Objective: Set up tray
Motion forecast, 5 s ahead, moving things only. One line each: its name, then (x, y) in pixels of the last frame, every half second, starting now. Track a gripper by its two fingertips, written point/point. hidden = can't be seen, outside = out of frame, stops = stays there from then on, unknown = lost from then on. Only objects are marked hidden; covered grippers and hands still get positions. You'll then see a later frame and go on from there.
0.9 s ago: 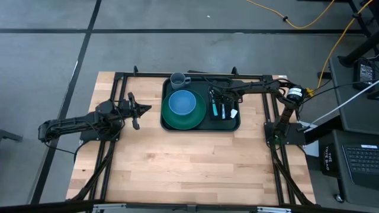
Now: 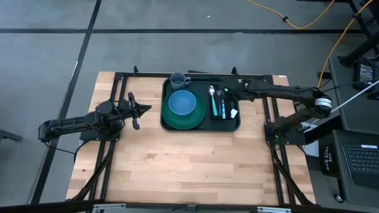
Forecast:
robot's right gripper: (226, 96)/(228, 96) (230, 105)/(230, 104) (227, 113)/(227, 112) (229, 119)/(229, 119) (230, 122)/(230, 122) (230, 127)/(230, 127) (230, 129)/(230, 129) (231, 129)/(231, 129) (236, 129)/(236, 129) stops

